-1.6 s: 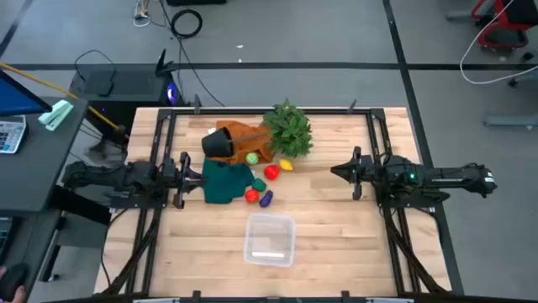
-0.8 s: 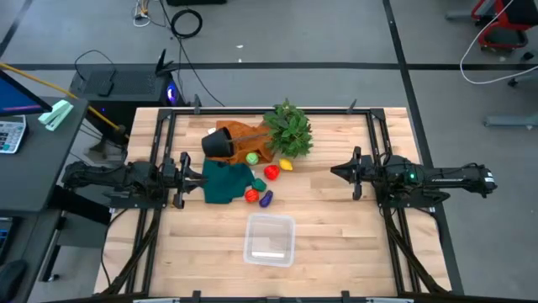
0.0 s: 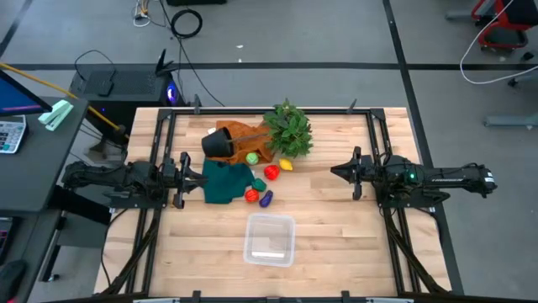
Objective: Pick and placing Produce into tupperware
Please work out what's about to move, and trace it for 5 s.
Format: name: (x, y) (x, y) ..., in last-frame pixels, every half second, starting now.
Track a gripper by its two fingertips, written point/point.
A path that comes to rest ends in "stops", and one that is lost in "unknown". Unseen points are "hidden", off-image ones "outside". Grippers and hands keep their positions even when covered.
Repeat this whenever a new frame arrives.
robot's left gripper: (209, 178)/(208, 180) (209, 178)/(208, 181) (209, 178)/(208, 180) (209, 178)/(208, 180) (209, 178)/(208, 180) (206, 174)/(206, 176) (208, 167)/(208, 170) (234, 172)/(235, 175) (254, 191)/(254, 193) (256, 187)/(256, 189) (256, 173)/(259, 179)
robot's right gripper: (330, 169)/(330, 169) (330, 169)/(330, 169) (330, 169)/(330, 169) (330, 169)/(330, 169) (330, 169)/(330, 169) (335, 165)/(335, 164) (322, 166)/(322, 163) (315, 168)/(315, 165) (317, 170)/(317, 168) stops

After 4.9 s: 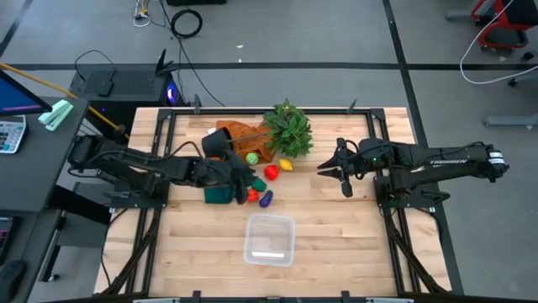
robot's left gripper: (256, 173)/(258, 178) (253, 176)/(256, 184) (252, 177)/(256, 187) (250, 178)/(256, 190) (247, 181)/(257, 198) (240, 183)/(251, 200) (243, 185)/(253, 202) (248, 185)/(256, 203) stops

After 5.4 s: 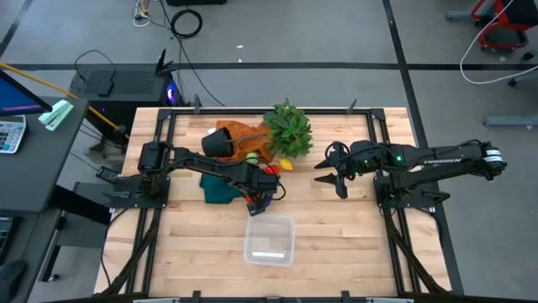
robot's left gripper: (250, 188)/(256, 202) (251, 189)/(255, 201) (249, 189)/(253, 200) (255, 185)/(258, 197) (258, 190)/(261, 202) (259, 204)/(262, 216) (265, 219)/(268, 232) (270, 229)/(273, 241) (272, 235)/(275, 247) stops
robot's right gripper: (314, 178)/(314, 169) (314, 178)/(314, 169) (314, 178)/(314, 169) (314, 178)/(314, 169) (316, 184)/(315, 175) (335, 189)/(332, 180) (342, 204)/(338, 194) (341, 218)/(337, 208) (340, 223)/(336, 213) stops

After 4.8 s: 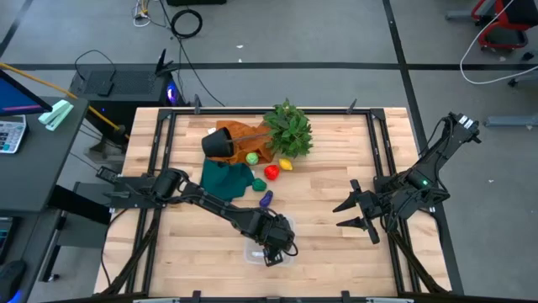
robot's left gripper: (272, 235)/(275, 247) (272, 232)/(276, 246) (272, 230)/(276, 244) (267, 221)/(271, 233) (259, 187)/(264, 199) (256, 171)/(262, 182) (252, 173)/(259, 182) (256, 174)/(265, 184) stops
robot's right gripper: (336, 223)/(333, 213) (336, 223)/(333, 213) (336, 223)/(334, 213) (336, 224)/(333, 213) (336, 224)/(333, 213) (333, 208)/(332, 198) (334, 183)/(337, 175) (331, 186)/(334, 176) stops

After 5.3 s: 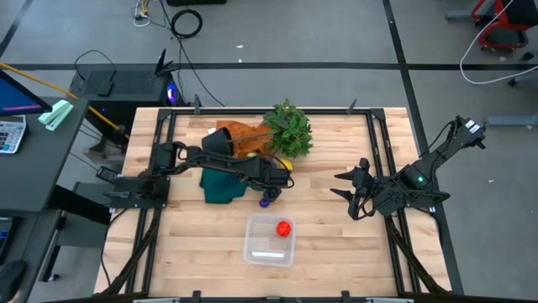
robot's left gripper: (253, 176)/(267, 188) (254, 178)/(268, 191) (254, 179)/(267, 191) (256, 180)/(265, 190) (263, 178)/(271, 190) (268, 193)/(275, 208) (265, 212)/(272, 227) (265, 220)/(271, 236) (263, 227)/(270, 241) (267, 230)/(274, 244) (268, 227)/(275, 241)
robot's right gripper: (331, 188)/(334, 177) (331, 188)/(334, 177) (331, 187)/(334, 177) (331, 187)/(334, 177) (331, 187)/(334, 176) (331, 190)/(334, 179) (330, 211)/(329, 200) (320, 230)/(318, 219) stops

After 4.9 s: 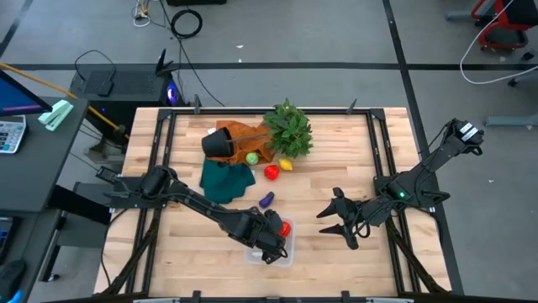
robot's left gripper: (267, 228)/(275, 242) (267, 224)/(275, 239) (254, 193)/(262, 206) (251, 173)/(260, 185) (251, 162)/(258, 174) (248, 159)/(255, 170) (247, 153)/(255, 167) (250, 153)/(258, 168) stops
robot's right gripper: (319, 230)/(317, 219) (319, 230)/(317, 219) (317, 223)/(315, 212) (315, 215)/(315, 203) (315, 213)/(315, 201) (311, 211)/(312, 199) (309, 206)/(310, 192) (308, 198)/(310, 185) stops

